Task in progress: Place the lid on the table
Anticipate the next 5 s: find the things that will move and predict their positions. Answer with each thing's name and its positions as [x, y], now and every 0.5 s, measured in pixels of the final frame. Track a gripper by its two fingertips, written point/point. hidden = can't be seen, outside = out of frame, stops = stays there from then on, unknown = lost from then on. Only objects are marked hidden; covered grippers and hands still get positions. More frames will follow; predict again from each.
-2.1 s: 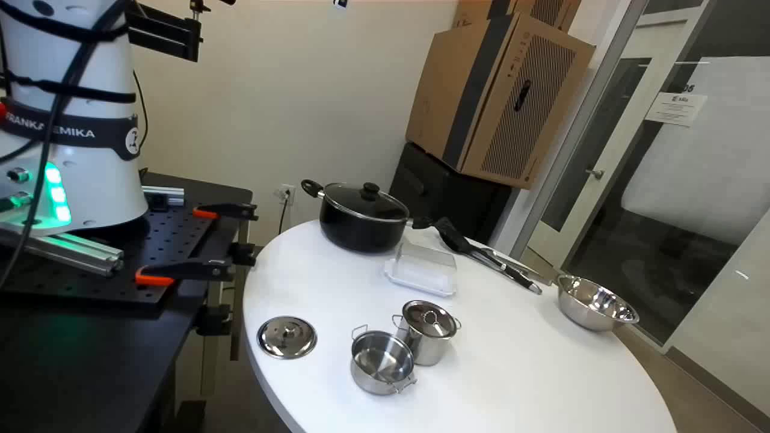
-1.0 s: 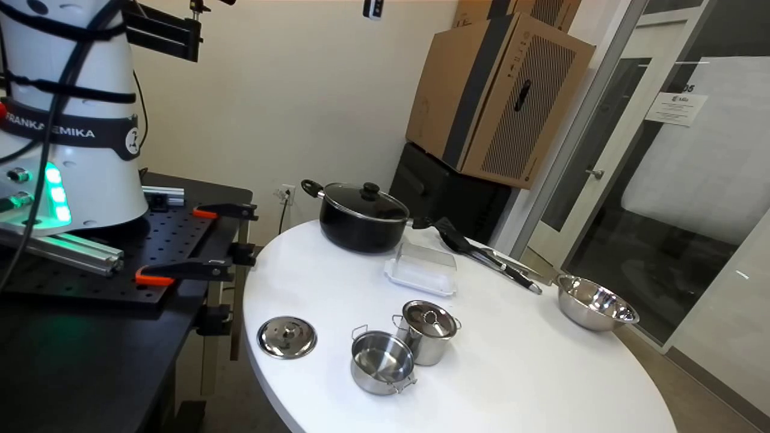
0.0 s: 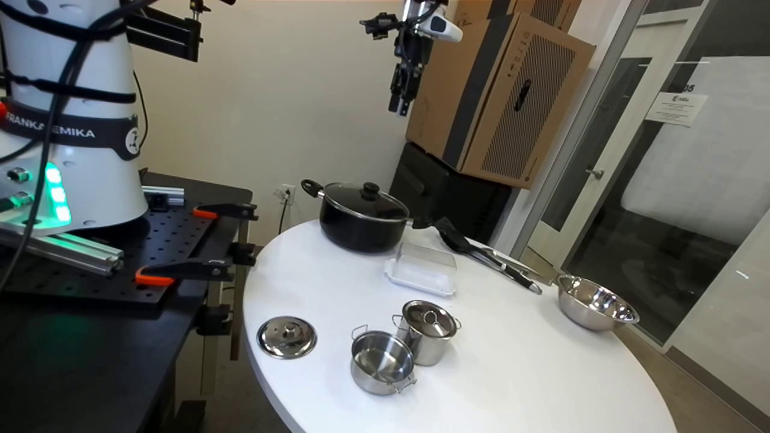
gripper: [402, 119]/[393, 113] [409, 121]/[401, 115] [396, 133]/[389, 126] [377, 156]/[370, 147] [374, 171]/[366, 162] [380, 188]/[370, 178] [379, 192]/[368, 183] [379, 195]/[373, 190] [380, 195]/[380, 194] [384, 191]/[380, 187] [386, 176]/[376, 169]

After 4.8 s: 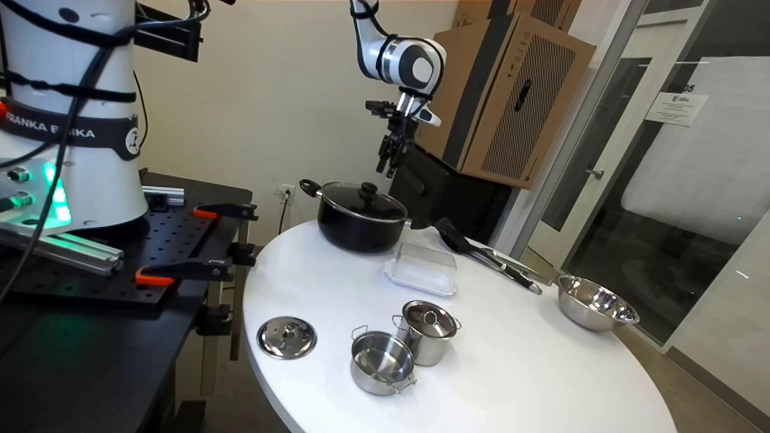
gripper: [388, 180]/[380, 173] [376, 179]/[366, 172] [371, 185]/[361, 177] [372, 185]/[363, 177] [371, 189]/[362, 181] [369, 189]/[363, 184] [368, 189]/[367, 188] [372, 190]/[365, 184] [375, 191]/[365, 182] [376, 196]/[369, 189] [376, 195]/[371, 190]

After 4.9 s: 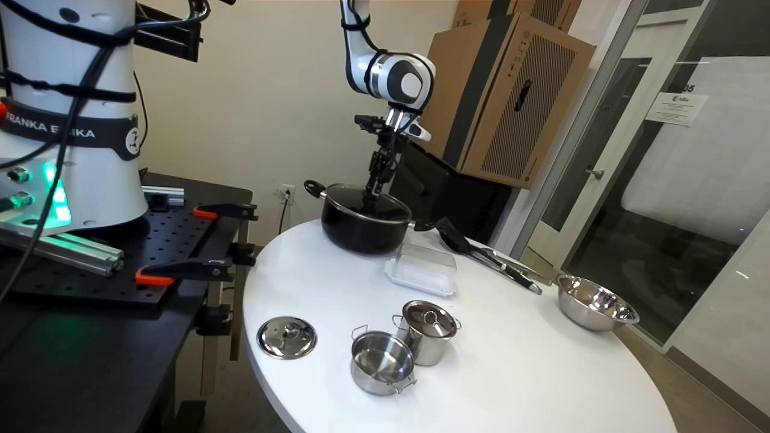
glass lid with black knob: [368, 203] [372, 199] [370, 194] [366, 192] [357, 202] [346, 208] [331, 222] [326, 234] [327, 246] [334, 263] [336, 274]
gripper: [376, 195]/[371, 190] [379, 191]/[373, 186] [388, 170]/[382, 166] [373, 182]/[369, 178] [364, 190]/[361, 185] [355, 196]/[352, 191] [340, 211]/[338, 206] [335, 222]/[334, 217] [334, 233]/[334, 229] [340, 253]/[340, 247] [346, 257]/[346, 251]

